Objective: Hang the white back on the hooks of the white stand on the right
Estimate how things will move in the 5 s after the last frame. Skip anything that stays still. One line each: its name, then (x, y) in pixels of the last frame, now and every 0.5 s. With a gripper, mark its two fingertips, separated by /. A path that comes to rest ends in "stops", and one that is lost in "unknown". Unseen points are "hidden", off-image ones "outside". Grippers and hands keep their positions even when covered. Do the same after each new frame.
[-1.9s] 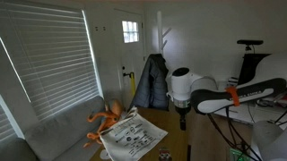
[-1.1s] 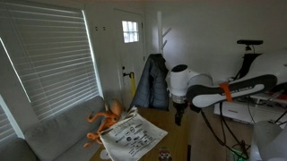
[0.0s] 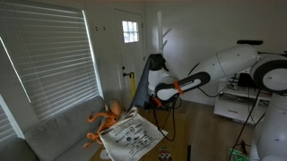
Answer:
white printed tote bag: (132, 136) (132, 136) (132, 136) (132, 136) (132, 136) (132, 136) (132, 136) (132, 136) (133, 135) (136, 134) (141, 130)
gripper: (159, 109)/(149, 112) (158, 108)/(147, 111) (150, 110)/(139, 111) (143, 114)/(132, 114) (138, 115)/(128, 114) (135, 117)/(125, 116) (132, 118)/(127, 117) (130, 117)/(129, 117) (130, 106)/(130, 106) (139, 92)/(139, 92) (147, 79)/(146, 79)

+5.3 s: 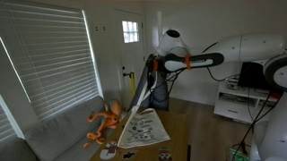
white printed tote bag: (143, 127) (145, 121) (151, 117) (161, 109) (164, 103) (162, 99) (163, 97) (164, 96) (166, 94) (166, 91) (162, 89)
gripper: (150, 71)/(150, 71) (153, 68)/(152, 68) (155, 61)/(155, 61) (164, 48)/(163, 48) (167, 40)/(167, 40) (169, 38)/(168, 38) (169, 37)/(169, 37) (169, 37)/(169, 37) (171, 35)/(171, 35) (169, 34)/(168, 34) (166, 34)/(166, 33)

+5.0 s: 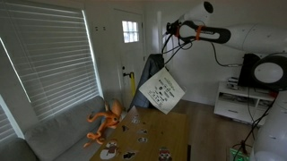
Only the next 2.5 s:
white printed tote bag: (162, 89) (162, 89) (163, 90) (163, 90) (166, 91) (168, 97)
gripper: (166, 34)/(166, 33) (165, 35)/(165, 35) (162, 38)/(161, 38) (163, 38)/(160, 36) (165, 37)/(158, 32) (167, 39)/(158, 34)

